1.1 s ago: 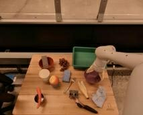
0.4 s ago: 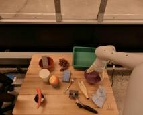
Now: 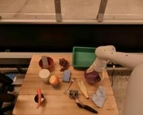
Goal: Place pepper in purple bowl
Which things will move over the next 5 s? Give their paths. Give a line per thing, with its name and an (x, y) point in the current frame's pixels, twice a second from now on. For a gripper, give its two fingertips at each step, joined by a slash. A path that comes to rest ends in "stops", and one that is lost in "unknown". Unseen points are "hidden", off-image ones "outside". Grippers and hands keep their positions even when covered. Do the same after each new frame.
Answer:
robot's right gripper: (89, 72)/(103, 79) (89, 72)/(103, 79) (89, 72)/(103, 79) (82, 71)/(97, 75) (66, 72)/(81, 71) (59, 75)/(75, 72) (57, 77)/(73, 73) (50, 84)/(66, 78) (42, 91)/(59, 83) (35, 98)/(51, 87) (34, 100)/(50, 89)

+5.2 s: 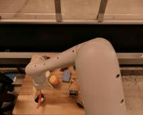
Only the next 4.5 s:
red chili pepper: (40, 98) (43, 97) (46, 96) (51, 89) (61, 76) (71, 67) (75, 66) (79, 67) (90, 71) (93, 74)
robot's right gripper: (36, 98)/(52, 88) (42, 94)/(49, 90) (45, 93)/(46, 92) (49, 86)/(50, 86) (61, 73)/(62, 72) (76, 63)/(77, 63) (78, 63)/(79, 63) (81, 63)/(82, 63) (93, 68)/(94, 68) (93, 71)/(101, 76)

